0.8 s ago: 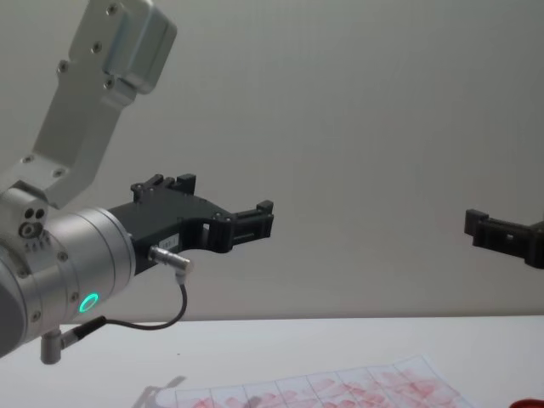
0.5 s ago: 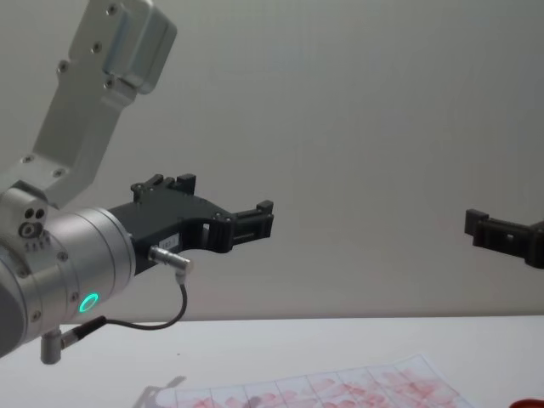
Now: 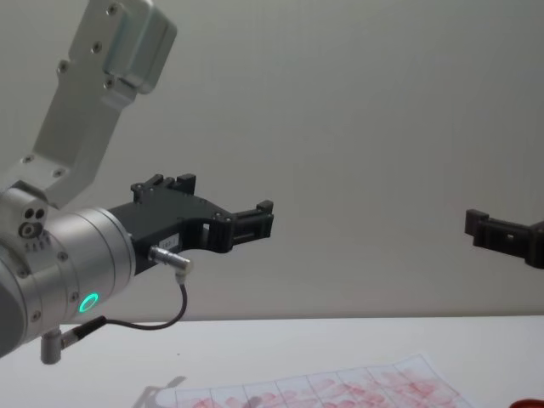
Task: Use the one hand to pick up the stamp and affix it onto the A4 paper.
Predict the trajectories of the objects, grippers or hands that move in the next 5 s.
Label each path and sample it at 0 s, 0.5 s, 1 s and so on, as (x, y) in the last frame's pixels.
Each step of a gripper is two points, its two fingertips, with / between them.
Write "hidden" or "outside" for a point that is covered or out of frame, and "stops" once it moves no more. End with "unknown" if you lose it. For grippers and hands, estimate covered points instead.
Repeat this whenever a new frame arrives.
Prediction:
right gripper: (472, 221)/(542, 202) (471, 221)/(542, 203) (477, 230)/(542, 212) (504, 263)/(542, 243) outside outside outside outside outside outside outside

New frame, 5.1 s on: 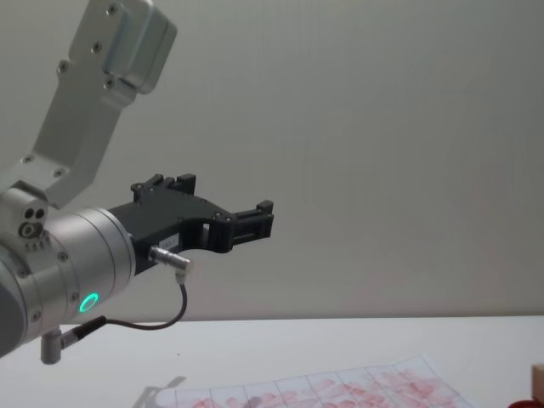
wooden block stamp: (542, 386) (483, 337) (434, 341) (414, 386) hidden (423, 398) (440, 350) (497, 327) (541, 347) hidden (539, 383)
right gripper: outside (457, 323)/(487, 315) (433, 348)/(464, 340) (420, 391)/(451, 388) outside (426, 406)/(456, 402) (441, 359)/(471, 351) (498, 336)/(518, 327) outside outside outside

